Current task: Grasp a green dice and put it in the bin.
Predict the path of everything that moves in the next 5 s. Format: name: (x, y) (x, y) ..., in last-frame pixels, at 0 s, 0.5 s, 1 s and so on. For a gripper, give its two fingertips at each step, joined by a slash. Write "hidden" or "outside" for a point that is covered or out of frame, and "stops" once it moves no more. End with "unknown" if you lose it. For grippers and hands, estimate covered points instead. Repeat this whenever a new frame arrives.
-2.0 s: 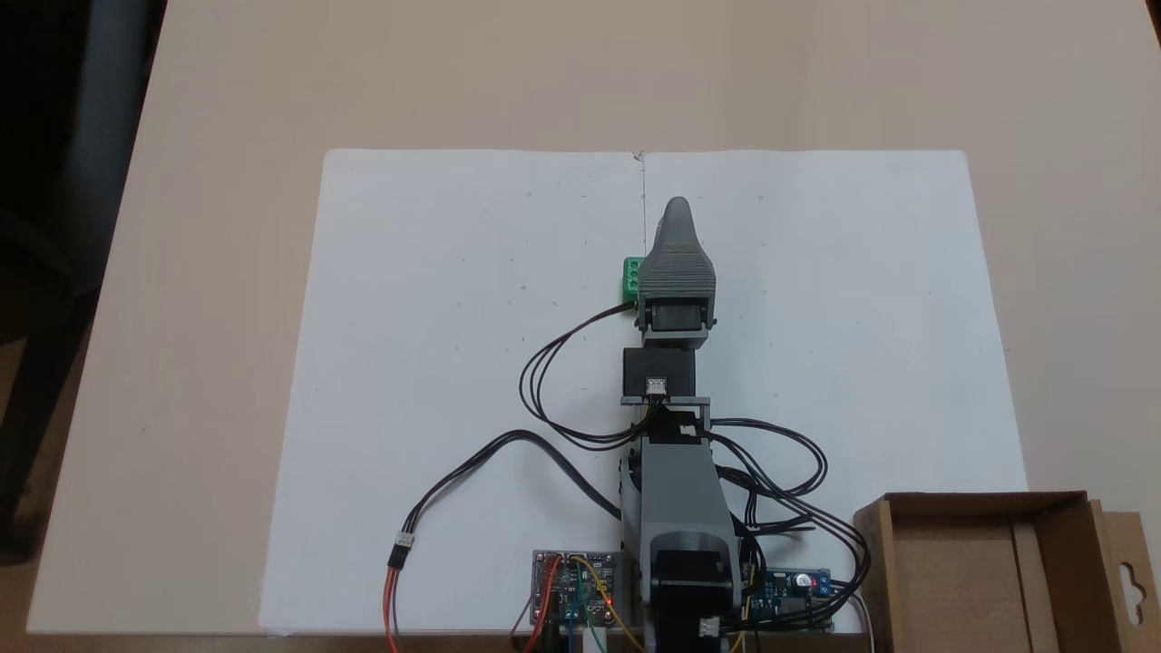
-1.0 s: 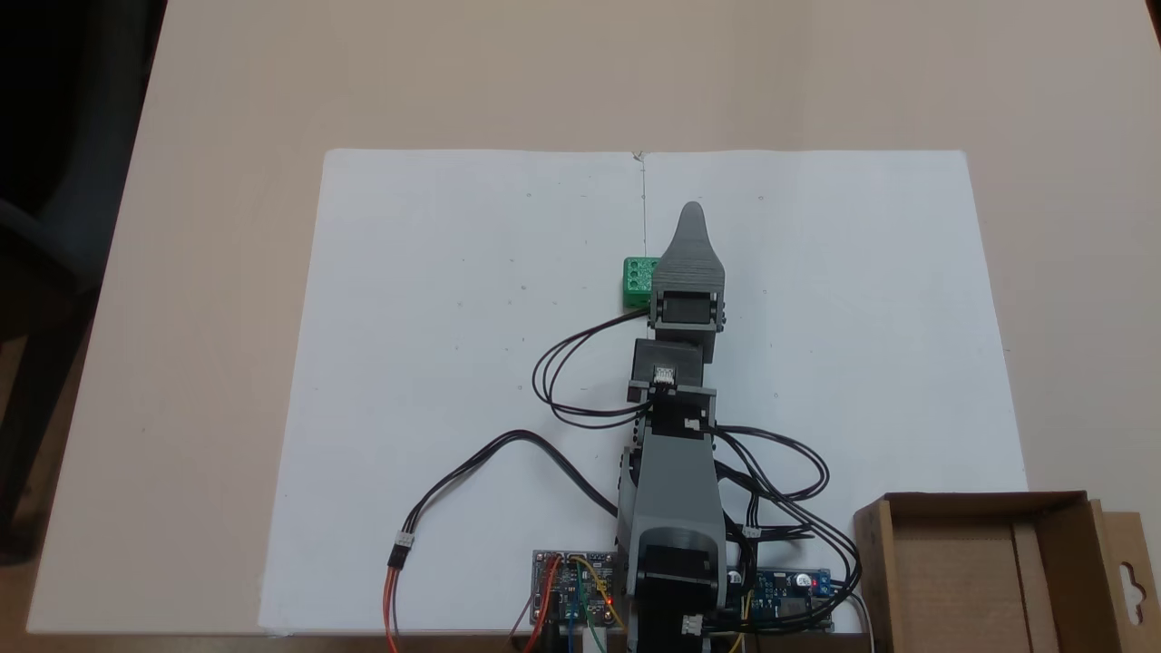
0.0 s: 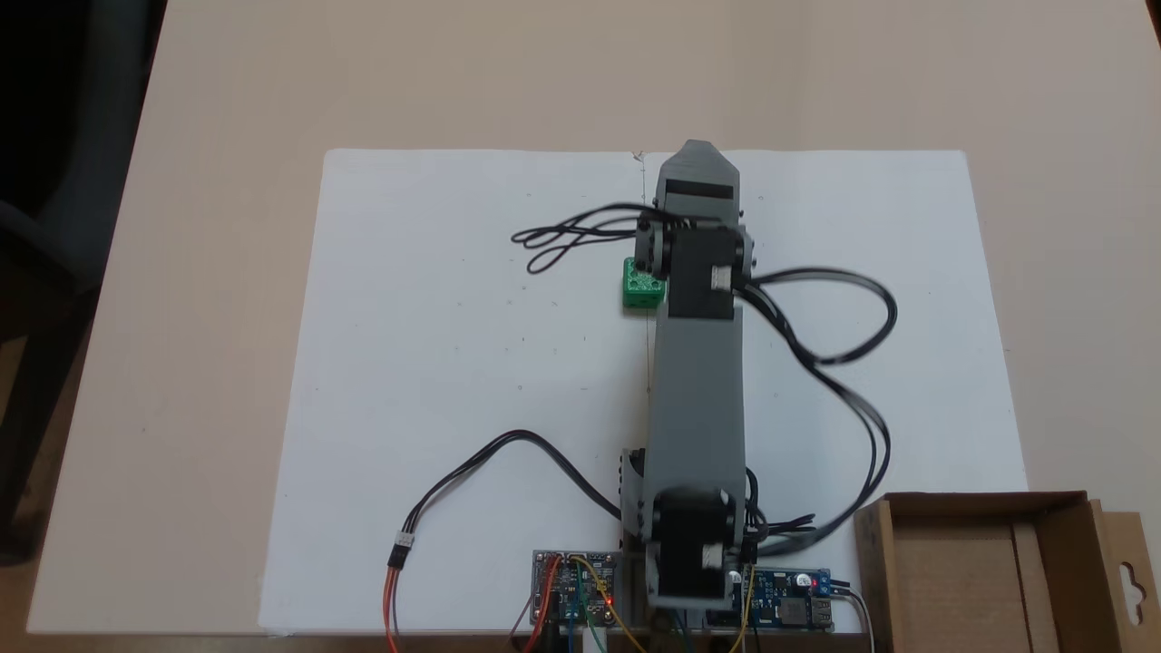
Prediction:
gripper: (681, 115)/(676, 186) (644, 181)/(655, 250) (640, 180)/(651, 245) (639, 174)/(649, 237) (633, 172)/(645, 234) (630, 204)/(642, 263) (631, 211)/(641, 267) (631, 212)/(641, 267) (624, 226)/(636, 278) (620, 241)/(632, 287) (622, 243)/(632, 282)

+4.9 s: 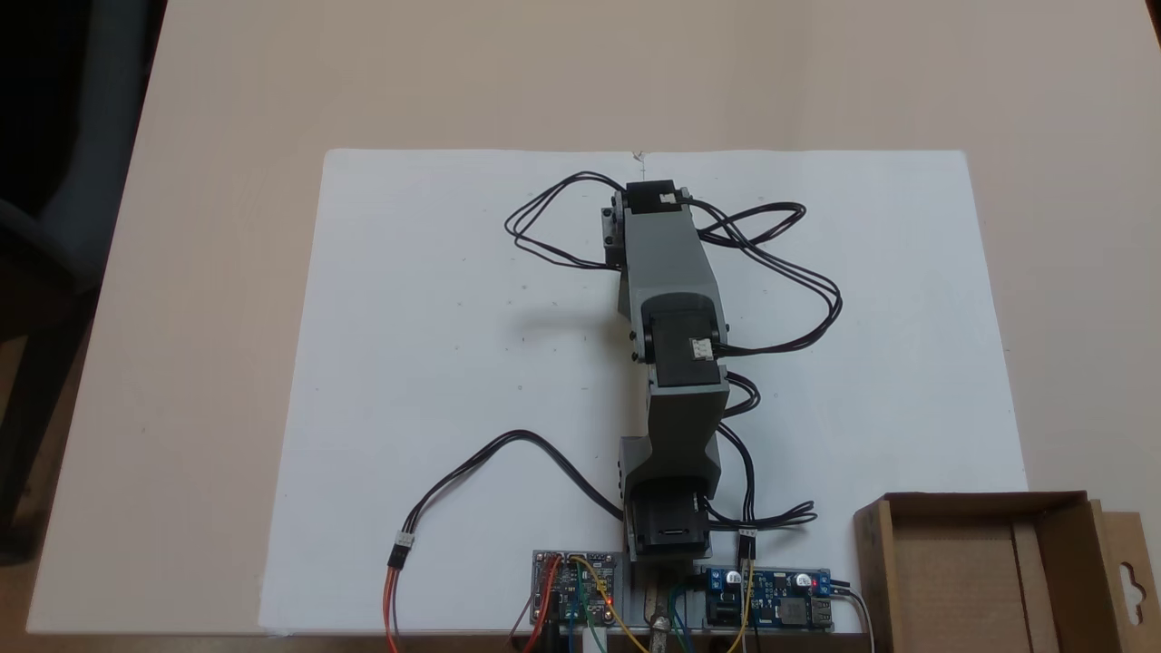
gripper: (622, 244)/(632, 283) (628, 251)/(634, 281) (629, 256)/(635, 284) (673, 163)/(676, 196) (871, 186)/(850, 218) (1048, 370)/(1003, 376) (1075, 540)/(1030, 521) (1096, 621)/(1043, 588) (1133, 624)/(1053, 580) outside/(1101, 351) (906, 35)/(866, 110)

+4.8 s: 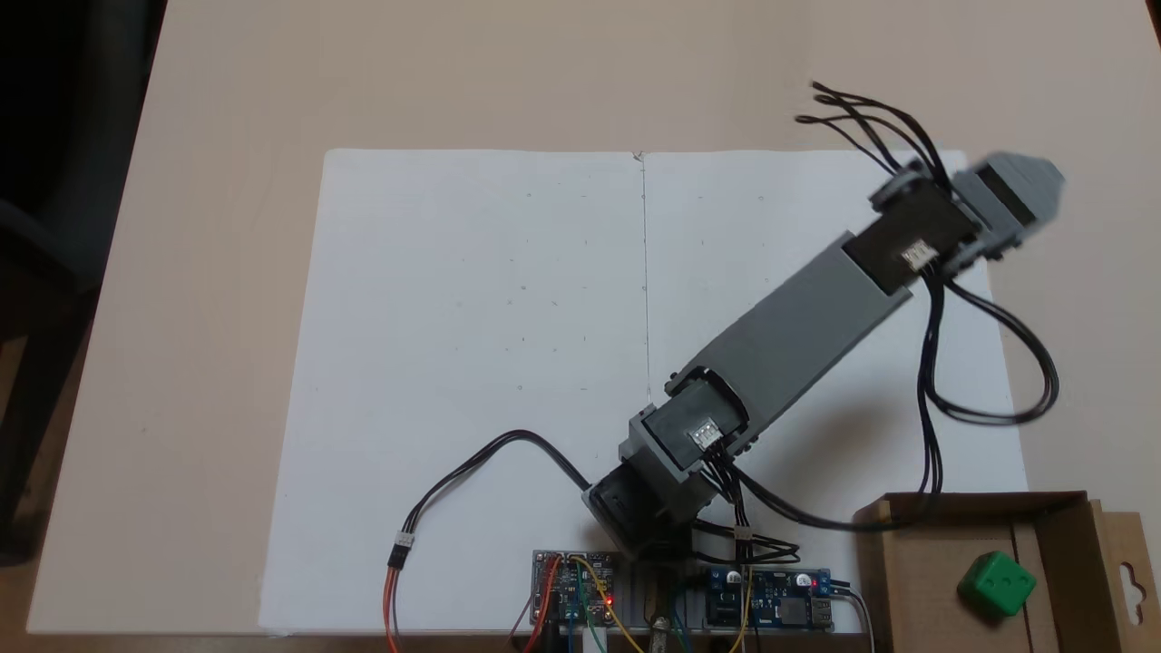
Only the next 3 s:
gripper: (1044, 120)/(980, 184) outside/(727, 78) (685, 97)/(680, 166) (685, 126)/(680, 187) (675, 195)/(670, 249) (674, 203)/(669, 244) (679, 208)/(673, 235)

